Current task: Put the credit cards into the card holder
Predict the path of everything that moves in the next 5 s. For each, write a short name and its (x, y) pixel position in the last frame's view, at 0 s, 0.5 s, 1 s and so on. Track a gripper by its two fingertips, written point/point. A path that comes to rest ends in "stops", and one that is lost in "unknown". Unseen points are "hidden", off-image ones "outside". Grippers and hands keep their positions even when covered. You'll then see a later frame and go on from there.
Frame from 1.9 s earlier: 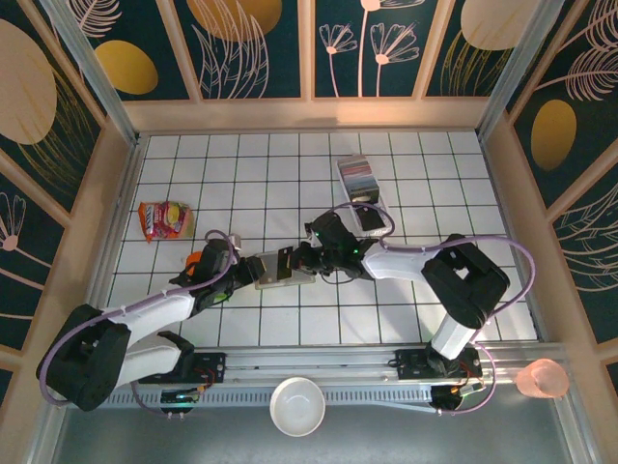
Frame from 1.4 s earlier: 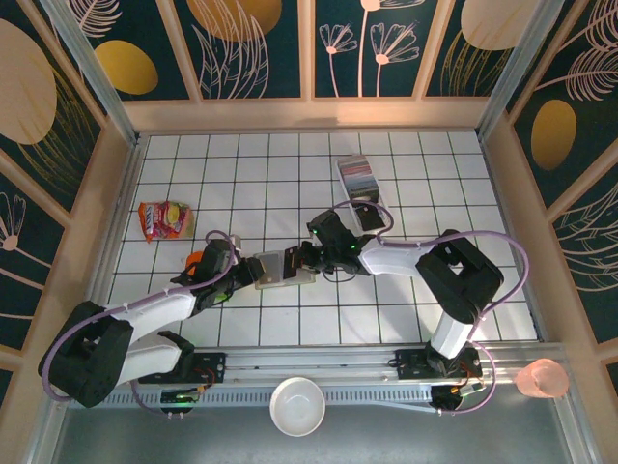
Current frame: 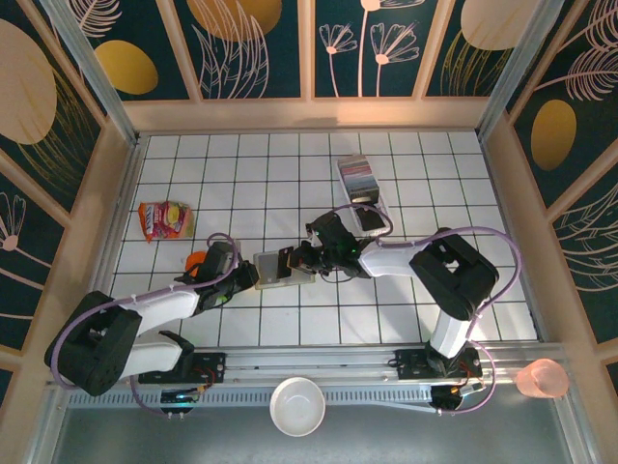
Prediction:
black credit card: (285, 263) (280, 265) (274, 266) (272, 267) (269, 268) (268, 268) (268, 268) (268, 268) (268, 268) (268, 268) (274, 267)
robot's left gripper: (254, 274)/(255, 273) (255, 273)/(255, 273) (255, 273)/(255, 273) (255, 273)/(255, 273) (255, 273)/(255, 273) (252, 271)/(254, 270) (246, 269)/(254, 265) (243, 272)/(257, 267) (245, 276)/(260, 270) (249, 276)/(263, 270) (259, 275)/(272, 269)
robot's right gripper: (290, 264)/(290, 264) (287, 269)/(287, 269) (280, 268)/(280, 268) (280, 266)/(288, 268) (276, 268)/(281, 269) (276, 261)/(284, 262) (294, 240)/(304, 240) (308, 247)/(323, 246) (313, 240)/(329, 240) (310, 261)/(323, 259) (313, 261)/(324, 260)

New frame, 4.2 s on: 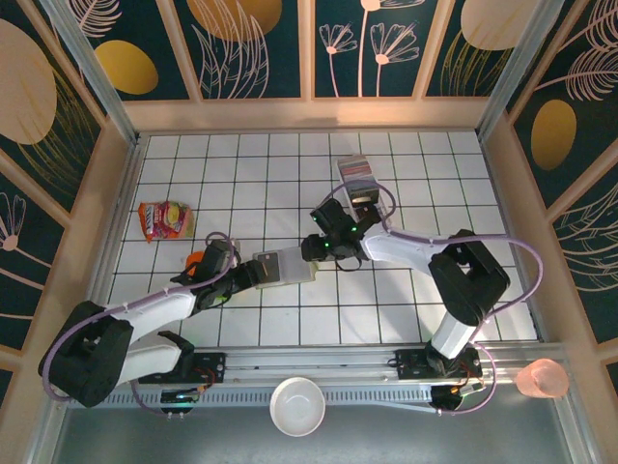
olive green card holder: (285, 268) (285, 268) (291, 265) (296, 263) (300, 261) stops
robot's left gripper: (248, 277)/(262, 271) (251, 275)/(265, 270) (265, 275)/(277, 270) (280, 257)/(291, 252) (293, 252)/(302, 248) (296, 255)/(303, 251) (295, 256)/(295, 256) stops

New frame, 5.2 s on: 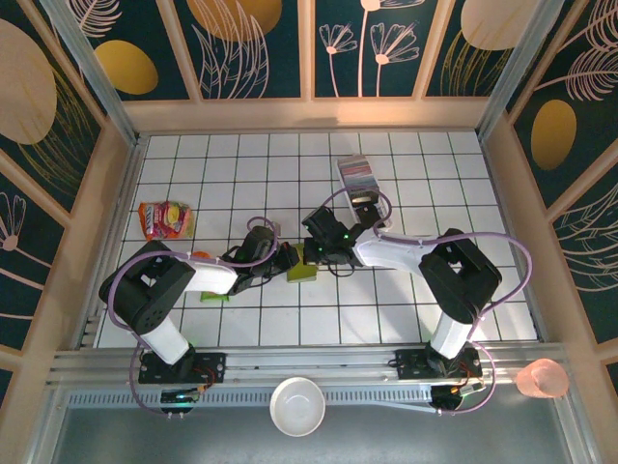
robot's left gripper: (296, 256)/(296, 256) (296, 256)/(296, 256) (296, 256)/(296, 256) (296, 256)/(296, 256) (294, 256)/(294, 256) (282, 253)/(282, 253) (277, 262)/(280, 261) (282, 267)/(285, 266) stops

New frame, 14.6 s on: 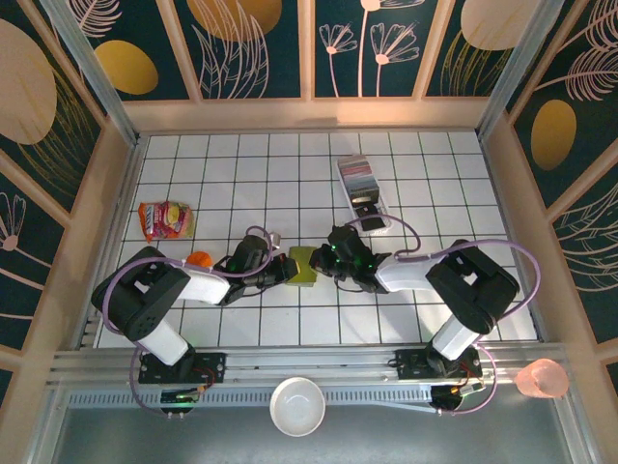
robot's left gripper: (297, 268)/(297, 268) (297, 268)/(297, 268) (298, 268)/(298, 268) (298, 268)/(298, 268) (298, 268)/(298, 268) (298, 268)/(298, 268) (298, 268)/(298, 268) (298, 268)/(298, 268) (290, 269)/(290, 269) (269, 255)/(273, 253) (215, 208)/(247, 199)
robot's right gripper: (312, 259)/(312, 259) (312, 259)/(313, 259) (312, 258)/(312, 258) (312, 256)/(312, 256) (312, 254)/(312, 254) (307, 251)/(307, 251) (307, 252)/(307, 252) (307, 254)/(307, 254) (307, 257)/(307, 257) (302, 253)/(315, 255) (350, 190)/(374, 194)

